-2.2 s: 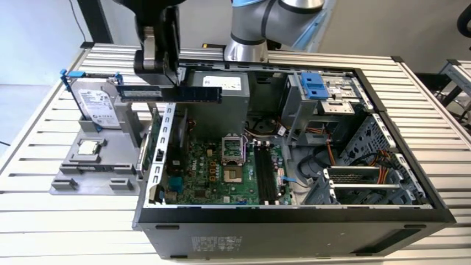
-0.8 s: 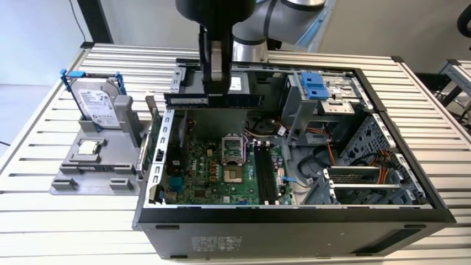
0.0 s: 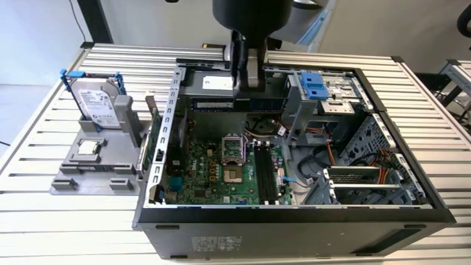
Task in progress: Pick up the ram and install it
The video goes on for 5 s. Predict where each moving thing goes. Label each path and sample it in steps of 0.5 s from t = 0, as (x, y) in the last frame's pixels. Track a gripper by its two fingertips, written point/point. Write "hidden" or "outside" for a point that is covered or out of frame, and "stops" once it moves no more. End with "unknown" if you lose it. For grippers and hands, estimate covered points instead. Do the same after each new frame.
blue RAM stick: (238, 105) (252, 107) (265, 109) (276, 111) (284, 113) (289, 115) (293, 117) (297, 117) (300, 118) stops
gripper: (241, 104)/(241, 104) (255, 106)/(255, 106) (267, 108)/(267, 108) (280, 110)/(280, 110) (285, 112)/(285, 112) (290, 114)/(290, 114) (294, 116)/(294, 116) (301, 117)/(301, 117) stops

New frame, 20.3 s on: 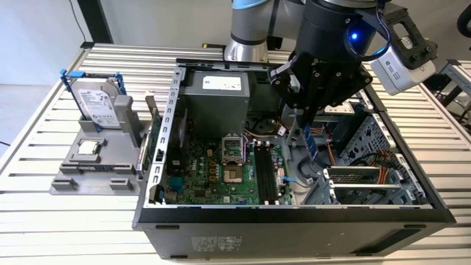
blue RAM stick: (304, 124) (304, 124) (304, 124) (304, 125) (304, 125) (303, 128) (302, 132) (301, 137) (300, 141) (299, 144) (299, 146)
gripper: (304, 122)/(304, 122) (304, 122)/(304, 122) (304, 122)/(304, 122) (304, 123)/(304, 123) (304, 123)/(304, 123) (303, 125)/(303, 125) (301, 129)/(301, 129) (300, 132)/(300, 132) (299, 136)/(299, 136) (299, 140)/(299, 140) (298, 143)/(298, 143)

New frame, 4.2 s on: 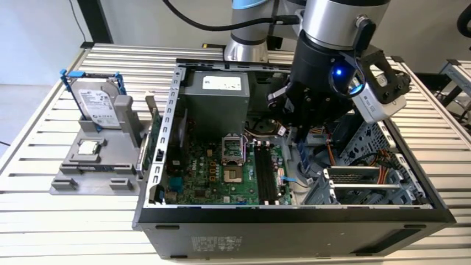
blue RAM stick: (300, 143) (299, 145) (298, 147) (296, 150) (294, 152) (291, 152) (289, 152) (288, 153) (287, 155) (285, 157) (284, 160)
gripper: (298, 137)/(298, 137) (299, 141)/(299, 141) (298, 144)/(298, 144) (296, 146)/(296, 146) (293, 147)/(293, 147) (291, 146)/(291, 146) (289, 147)/(289, 147) (288, 149)/(288, 149) (287, 151)/(287, 151) (285, 154)/(285, 154) (284, 156)/(284, 156)

